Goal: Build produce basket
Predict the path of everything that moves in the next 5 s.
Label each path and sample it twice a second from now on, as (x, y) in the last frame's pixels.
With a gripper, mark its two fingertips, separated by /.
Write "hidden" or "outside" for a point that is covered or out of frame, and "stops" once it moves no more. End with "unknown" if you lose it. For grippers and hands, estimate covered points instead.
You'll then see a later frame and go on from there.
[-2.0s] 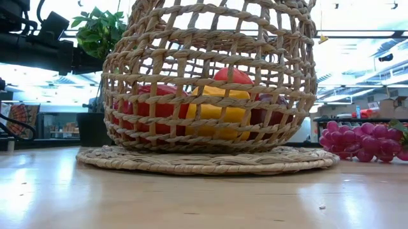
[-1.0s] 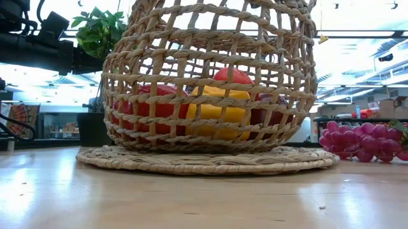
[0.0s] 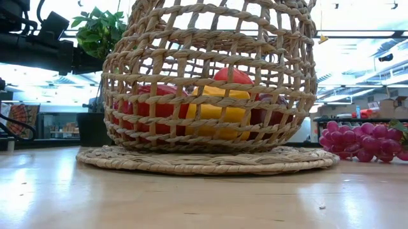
orange bell pepper: hidden hidden hidden hidden (202, 21) (195, 37) (186, 57) (180, 69) stops
robot's right gripper: outside outside outside outside/(221, 5) (196, 10)/(204, 32) (200, 33)/(198, 50) (199, 12)/(198, 33) outside outside outside outside

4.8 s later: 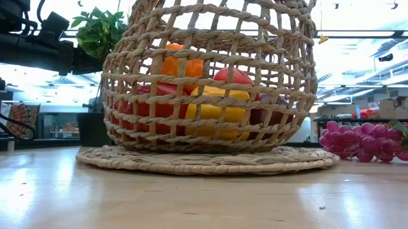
robot's left gripper: (106, 67)/(112, 67) (106, 67)/(112, 67) (106, 67)/(112, 67) (106, 67)/(112, 67) (106, 67)/(112, 67) (106, 67)/(112, 67) (106, 67)/(112, 67) (106, 67)/(112, 67) (108, 68)/(112, 57) (110, 75)/(111, 40) (110, 76)/(111, 41)
robot's right gripper: outside outside outside/(335, 2) outside/(337, 8) (336, 28)/(324, 65) (329, 39)/(320, 67) stops

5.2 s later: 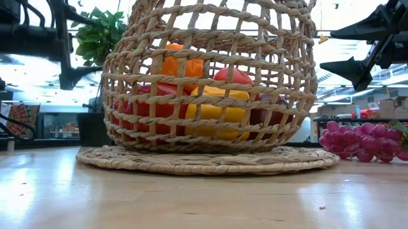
robot's left gripper: (111, 68)/(110, 31) (124, 58)/(129, 22) (140, 49)/(149, 16) (146, 74)/(163, 52) (138, 106)/(158, 99) (131, 131)/(151, 127) (126, 134)/(145, 130) (139, 114)/(156, 106) (181, 41)/(193, 20) outside outside

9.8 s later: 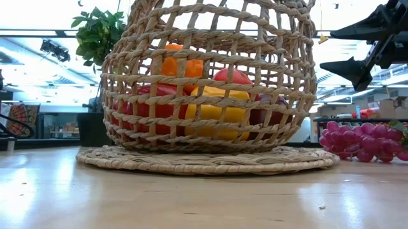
orange bell pepper: (180, 69) (180, 69) (180, 68) (182, 68) (186, 68) (191, 69) (190, 69) (189, 69) (184, 67) (180, 66) (184, 69)
green pear: hidden (205, 3) (215, 31) (224, 53) (231, 65) (237, 76) (238, 76) (237, 76) (233, 74) (224, 56) (215, 35)
red tomato: (233, 86) (233, 86) (233, 87) (235, 94) (242, 108) (249, 122) (249, 122) (250, 122) (250, 123) (249, 122) (248, 120)
robot's left gripper: outside (191, 2)/outside (217, 35)/(248, 7) (225, 47)/(256, 21) (218, 74)/(248, 61) (224, 81)/(252, 70) (231, 80)/(254, 68) (230, 80)/(251, 69) (223, 84)/(241, 69) (215, 61)/(234, 29) (202, 51)/(216, 28)
robot's right gripper: (329, 38)/(320, 66) (329, 36)/(320, 65) (329, 34)/(319, 63) (329, 33)/(319, 62) (329, 31)/(319, 61) stops

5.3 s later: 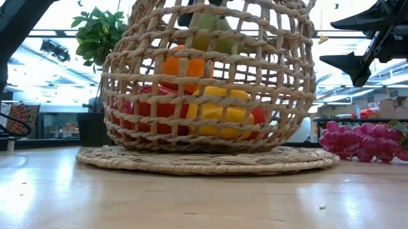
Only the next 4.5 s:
green pear: (215, 37) (215, 17) (219, 15) (222, 10) (224, 3) (227, 48) (230, 82) stops
robot's left gripper: (206, 45)/(219, 20) (208, 26)/outside (212, 24)/outside (214, 23)/(223, 1) outside outside outside (198, 2)/outside (192, 52)/(201, 46) (173, 89)/(189, 85)
robot's right gripper: (329, 29)/(319, 59) (331, 17)/(319, 49) outside outside outside outside/(227, 18) outside outside outside outside

